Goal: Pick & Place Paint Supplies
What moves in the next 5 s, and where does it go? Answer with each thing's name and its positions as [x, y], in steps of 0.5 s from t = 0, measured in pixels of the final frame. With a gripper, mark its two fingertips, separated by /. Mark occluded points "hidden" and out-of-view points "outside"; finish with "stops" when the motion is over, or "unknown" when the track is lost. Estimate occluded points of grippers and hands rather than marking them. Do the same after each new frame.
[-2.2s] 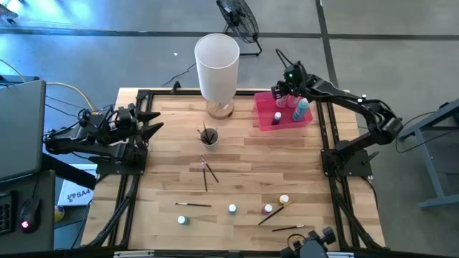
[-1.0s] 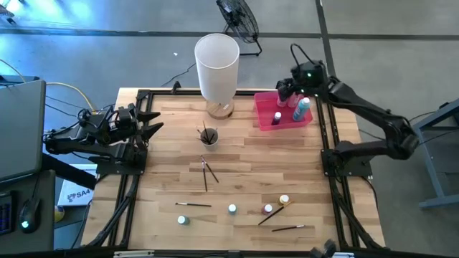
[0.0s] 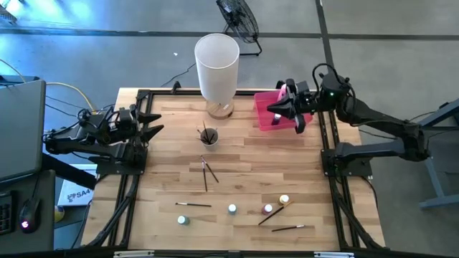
robot's right gripper: [267, 109]/[267, 108] [264, 96]/[264, 96] [261, 109]/[261, 109] [254, 122]/[254, 122] [269, 147]/[269, 147] [284, 167]/[284, 167] [288, 172]/[288, 172] [296, 174]/[296, 174] [301, 180]/[301, 180] [295, 188]/[295, 187] [288, 203]/[288, 196]

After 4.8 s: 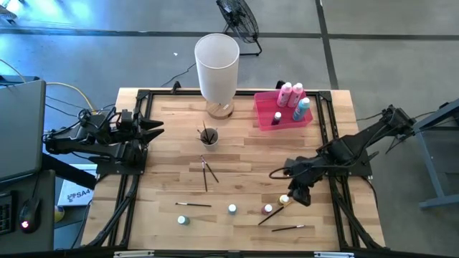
robot's right gripper: [289, 196]/[290, 190] [288, 207]/[288, 200] [287, 200]/[286, 192] [285, 201]/[285, 193] stops

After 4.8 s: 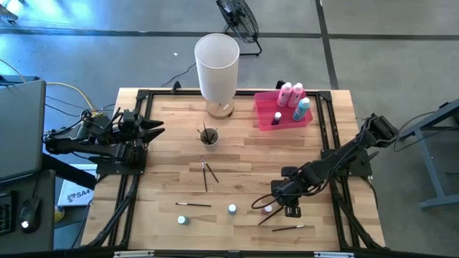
yellow paint bottle with white cap: hidden hidden hidden hidden [265, 148] [265, 132] [264, 115] [263, 111] [264, 114] [266, 118] [267, 119]
robot's left gripper: [164, 123]/[165, 129] [164, 123]/[165, 129] [164, 124]/[165, 130] [164, 125]/[165, 131] [164, 125]/[165, 131] [161, 117]/[163, 122] [149, 100]/[154, 104] stops
robot's right gripper: [284, 202]/[284, 196] [284, 201]/[283, 195] [281, 190]/[282, 185] [272, 170]/[273, 165] [267, 145]/[269, 140] [266, 122]/[270, 119] [268, 104]/[272, 102] [265, 110]/[269, 107] [265, 112]/[269, 110] [267, 116]/[271, 114] [266, 117]/[270, 114]

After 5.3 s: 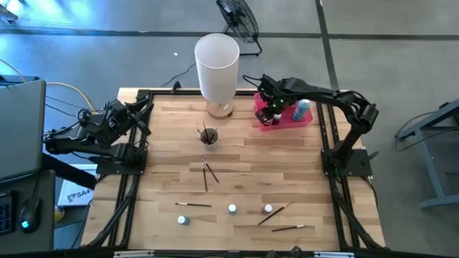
robot's left gripper: [149, 100]/[154, 104] [149, 100]/[154, 104] [149, 100]/[154, 104] [153, 104]/[157, 108] [154, 105]/[158, 110] [155, 105]/[158, 110] [156, 106]/[159, 111] [168, 134]/[168, 140] [169, 148]/[169, 154] [175, 166]/[175, 172] [185, 169]/[184, 176]
robot's right gripper: [266, 117]/[271, 114] [266, 113]/[271, 109] [260, 106]/[264, 102] [258, 109]/[259, 105] [258, 104]/[260, 100] [257, 102]/[259, 97] [252, 90]/[254, 87] [250, 93]/[253, 89] [250, 94]/[252, 90] stops

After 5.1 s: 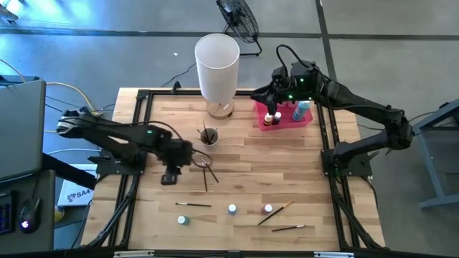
robot's left gripper: [183, 168]/[182, 174] [172, 167]/[170, 174] [171, 174]/[169, 181] [170, 176]/[168, 183] [170, 177]/[167, 184] [167, 182]/[165, 189] [171, 192]/[169, 200] [171, 197]/[170, 204] [173, 198]/[171, 205] [176, 198]/[175, 205] [177, 201]/[176, 207]

